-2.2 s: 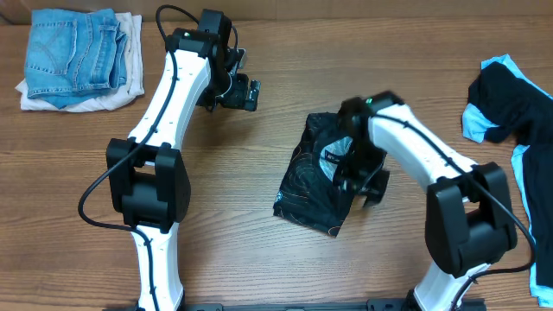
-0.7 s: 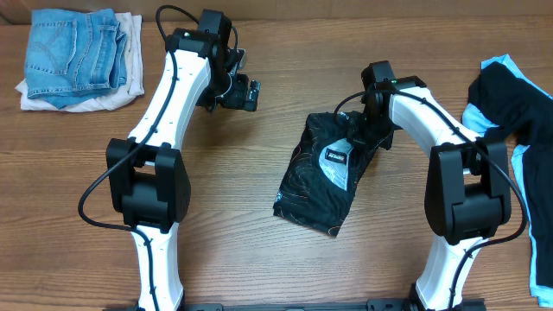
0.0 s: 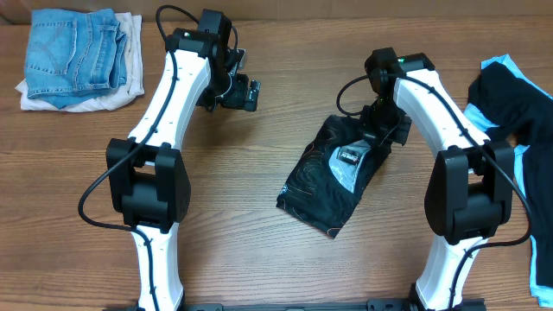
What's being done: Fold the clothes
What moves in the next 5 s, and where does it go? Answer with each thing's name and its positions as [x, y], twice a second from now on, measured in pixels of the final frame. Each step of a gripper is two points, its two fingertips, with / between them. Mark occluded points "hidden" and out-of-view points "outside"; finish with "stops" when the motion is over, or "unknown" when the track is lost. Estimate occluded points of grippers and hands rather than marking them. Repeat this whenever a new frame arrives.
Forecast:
folded black shirt with light blue collar: [334, 175] [334, 175] [334, 175] [334, 175] [334, 175] [336, 177] [338, 178] [338, 177] [338, 177] [332, 172] [321, 160]
robot's left gripper: [217, 105]/[255, 107] [217, 105]/[255, 107] [217, 106]/[255, 108] [217, 106]/[255, 108] [217, 106]/[255, 108] [217, 106]/[255, 108] [217, 106]/[255, 108] [220, 101]/[256, 103] [231, 105]/[264, 108] [231, 105]/[264, 108] [238, 111]/[271, 113]
robot's right gripper: [374, 148]/[377, 149] [371, 153]/[392, 159] [368, 144]/[383, 148] [362, 149]/[372, 153] [364, 158]/[365, 158] [371, 156]/[371, 156] [379, 171]/[386, 174] [382, 184]/[390, 187] [380, 199]/[382, 200] [360, 170]/[367, 174] [342, 142]/[359, 151]

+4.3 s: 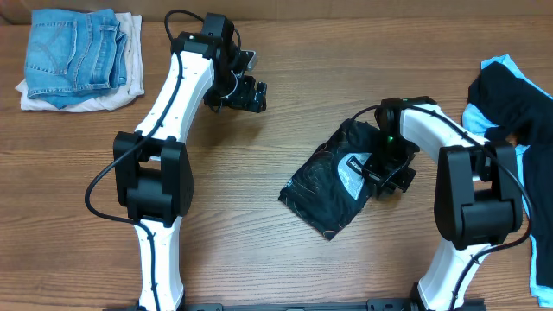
folded black shirt with light blue collar: [338, 177] [326, 165] [314, 154] [315, 152] [317, 151] [317, 143] [305, 109] [235, 74] [189, 57] [146, 43] [105, 33]
robot's left gripper: [231, 105]/[264, 108] [234, 104]/[267, 107] [251, 126]/[281, 126] [267, 151]/[295, 149] [288, 150]/[311, 149] [300, 137]/[301, 137] [285, 99]/[286, 99] [212, 65]/[213, 65] [165, 40]/[166, 40] [133, 7]/[136, 8] [61, 23]/[66, 22]
robot's right gripper: [373, 195]/[377, 197] [344, 144]/[353, 148] [363, 114]/[391, 132] [381, 105]/[408, 126] [381, 105]/[408, 127] [381, 108]/[408, 130] [380, 113]/[408, 135] [380, 116]/[408, 138] stops

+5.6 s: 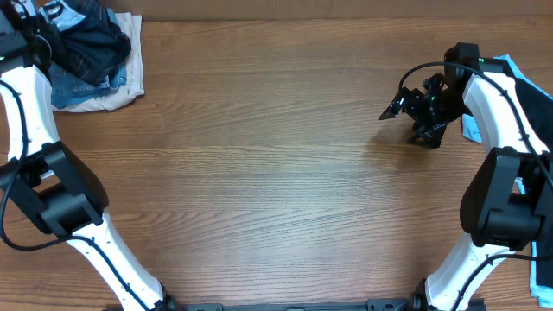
folded black shirt with light blue collar: [88, 39] [89, 45] [93, 46] [100, 43] [108, 41] [118, 41] stops
folded blue jeans: [75, 56] [75, 56] [75, 56] [78, 58] [84, 60] stops
folded off-white garment: [83, 64] [83, 64] [83, 64] [86, 65] [92, 66] stops
robot's left gripper: [41, 44]/[48, 42] [53, 74]/[78, 62] [80, 94]/[108, 71] [103, 79]/[115, 68] [119, 71]/[121, 68] [135, 64]/[137, 62] [147, 69]/[164, 51] [112, 38]/[132, 19] [52, 73]/[66, 49] [72, 73]/[82, 52] [79, 65]/[88, 47]

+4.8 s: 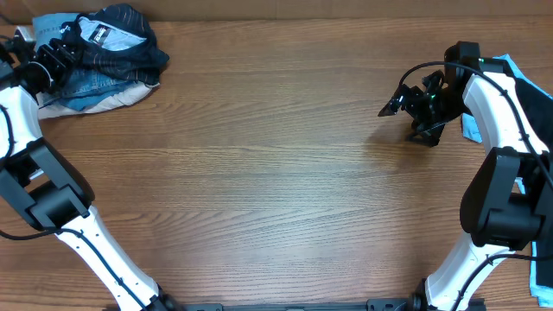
folded black shirt with light blue collar: [116, 44] [116, 44] [109, 39] [102, 39] [92, 49] [88, 55] stops
robot's left gripper: [74, 66]/[83, 47] [83, 63]/[89, 53] [73, 40]/[73, 40] [56, 31]/[57, 30] [35, 54]/[38, 52] [11, 91]/[41, 66] [17, 61]/[43, 32] [92, 44]/[107, 21] [86, 47]/[97, 26] [99, 21]/[99, 21] [90, 48]/[109, 22]

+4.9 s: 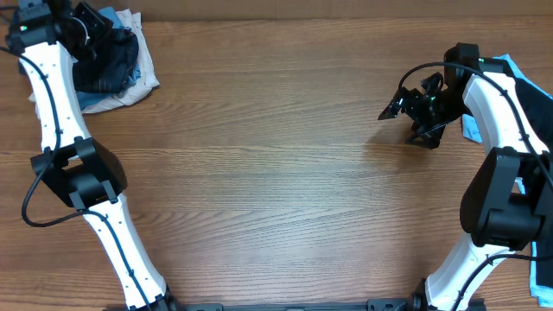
folded black shirt with light blue collar: [89, 55] [89, 55] [89, 55] [90, 55] [92, 55] [94, 55] [98, 52] [103, 50] stops
robot's left gripper: [100, 39]/[109, 25] [49, 47]/[63, 18] [58, 55]/[66, 32] [60, 51]/[66, 31] [76, 50]/[79, 41] [77, 43]/[78, 41] [73, 26]/[73, 26] [100, 11]/[101, 9] [89, 42]/[109, 20] [77, 18]/outside [86, 31]/[109, 4]

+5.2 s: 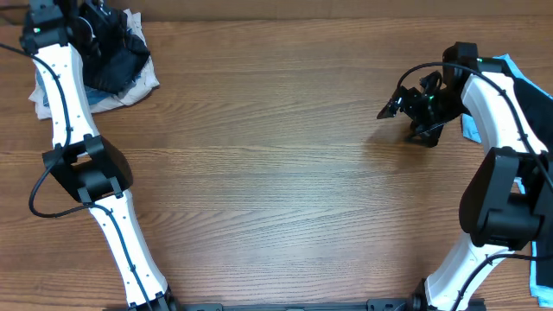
robot's left gripper: [95, 44]/[115, 17] [104, 30]/[108, 25] [108, 32]/[126, 17] [86, 12]/outside [46, 35]/[67, 17] [53, 54]/[72, 39] [47, 56]/[73, 36] outside [58, 52]/[96, 27] [102, 83]/[150, 69] [127, 100]/[179, 99]
robot's right gripper: [377, 118]/[403, 139] [374, 118]/[400, 139] [374, 119]/[400, 139] [374, 118]/[400, 138] [374, 117]/[400, 137] [374, 119]/[400, 139] [374, 121]/[400, 141] [378, 110]/[405, 130] [376, 121]/[411, 136] [418, 162]/[464, 180] [429, 168]/[473, 194]

